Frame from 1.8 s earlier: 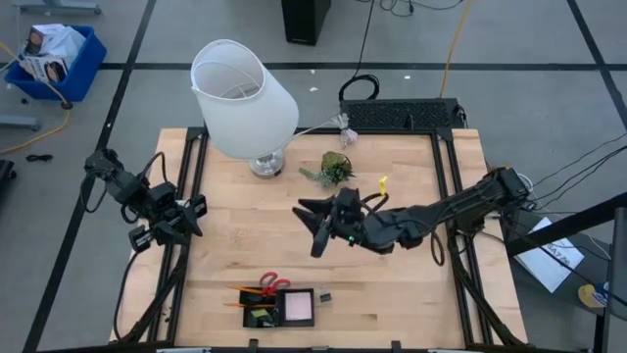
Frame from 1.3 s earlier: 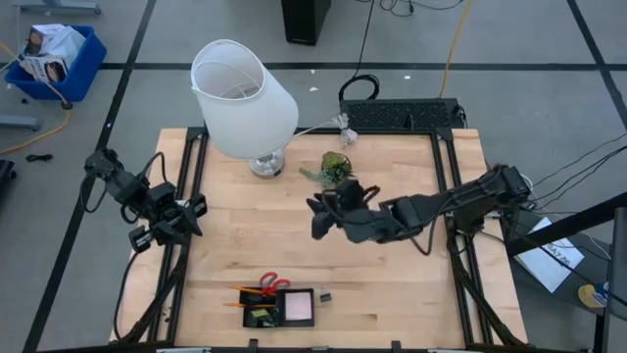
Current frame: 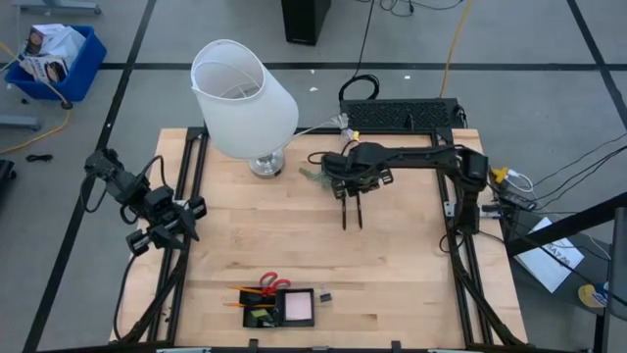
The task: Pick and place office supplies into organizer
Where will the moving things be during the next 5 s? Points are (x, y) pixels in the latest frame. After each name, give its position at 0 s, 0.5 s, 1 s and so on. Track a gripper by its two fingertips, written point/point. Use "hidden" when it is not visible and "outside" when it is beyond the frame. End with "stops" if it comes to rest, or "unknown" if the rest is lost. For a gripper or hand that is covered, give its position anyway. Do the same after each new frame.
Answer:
black pen: (359, 208) (359, 208) (362, 209) (358, 211) (355, 212) (355, 212) (356, 212) (355, 212) (355, 214) (339, 218) (313, 234)
robot's right gripper: (358, 190)/(366, 188) (354, 190)/(361, 187) (361, 195)/(368, 193) (354, 192)/(361, 190) (349, 192)/(356, 190) (347, 201)/(354, 200) (348, 198)/(355, 196) (347, 204)/(353, 202) (349, 205)/(350, 204) (344, 204)/(345, 203) (298, 218)/(299, 217)

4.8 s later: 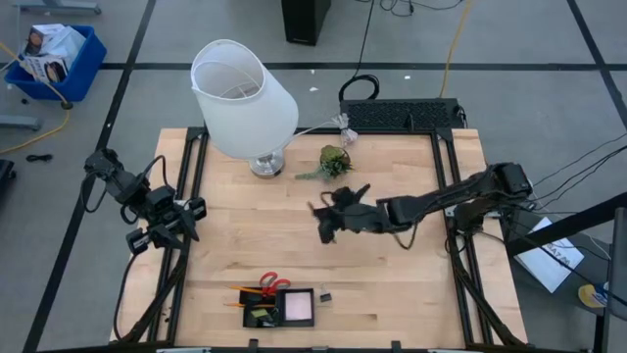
black pen: (321, 223) (300, 252) (274, 277) (254, 291) (255, 287) (256, 291) (257, 294) stops
robot's right gripper: (314, 212)/(315, 211) (288, 241)/(288, 239) (269, 272)/(269, 269) (247, 289)/(247, 286) (245, 282)/(246, 280) (243, 282)/(244, 275) (255, 250)/(254, 240) (266, 214)/(271, 209) (330, 186)/(341, 185) (335, 194)/(346, 191) (338, 197)/(348, 193)

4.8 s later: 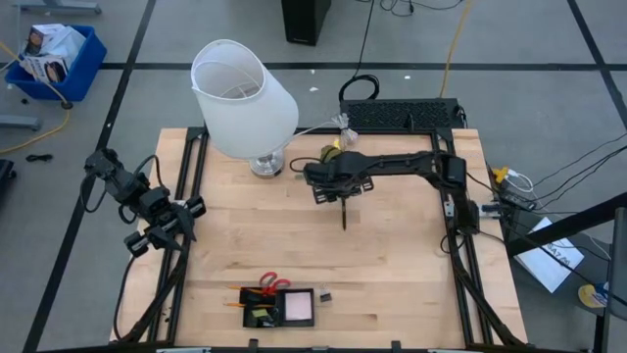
black pen: (344, 209) (344, 209) (340, 211) (333, 214) (320, 218) (281, 223) (265, 252) (260, 272) (259, 284) (259, 288) (259, 291)
robot's right gripper: (337, 195)/(347, 192) (338, 198)/(348, 195) (340, 202)/(349, 199) (339, 202)/(339, 202) (318, 210)/(319, 210) (276, 218)/(277, 217) (258, 246)/(259, 244) (256, 267)/(257, 265) (257, 284)/(257, 282) (255, 285)/(255, 282) (254, 284)/(255, 276)

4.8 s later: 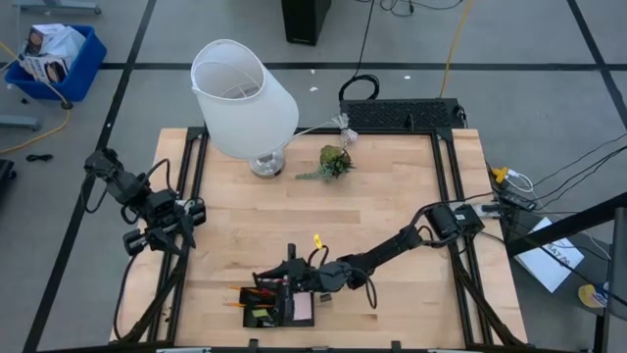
robot's right gripper: (254, 283)/(255, 277) (253, 287)/(254, 275) (261, 265)/(260, 255) (301, 281)/(309, 276) (331, 309)/(344, 306) (324, 294)/(337, 291) (321, 301)/(333, 298) (317, 302)/(329, 298) (336, 301)/(343, 298) (330, 300)/(336, 295) (318, 290)/(328, 284)

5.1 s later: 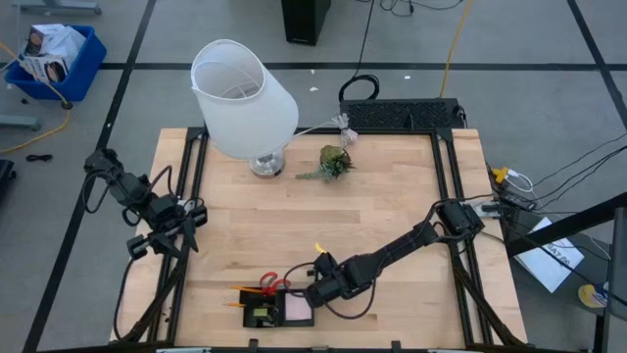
robot's right gripper: (317, 290)/(327, 284) (321, 281)/(329, 274) (307, 268)/(316, 263) (304, 267)/(317, 262) (303, 268)/(316, 263) (304, 271)/(317, 265) (304, 268)/(314, 262) (306, 269)/(316, 263) (306, 266)/(316, 260) (312, 265)/(322, 259) (309, 269)/(318, 261)

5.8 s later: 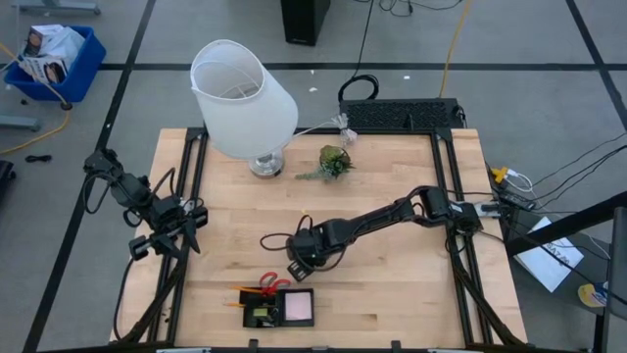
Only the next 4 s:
black binder clip: hidden hidden hidden hidden hidden (262, 247) (259, 263) (264, 296) (270, 318)
robot's left gripper: (200, 253)/(187, 261) (199, 253)/(187, 261) (199, 253)/(187, 261) (199, 253)/(187, 261) (199, 253)/(187, 260) (205, 238)/(193, 246) (206, 208)/(195, 207) (207, 219)/(197, 219) (211, 226)/(202, 228)
robot's right gripper: (321, 266)/(328, 259) (322, 265)/(328, 260) (318, 253)/(324, 247) (301, 245)/(307, 239) (272, 248)/(278, 242) (264, 255)/(268, 248) (259, 260)/(263, 252) (268, 304)/(270, 296) (275, 329)/(279, 324)

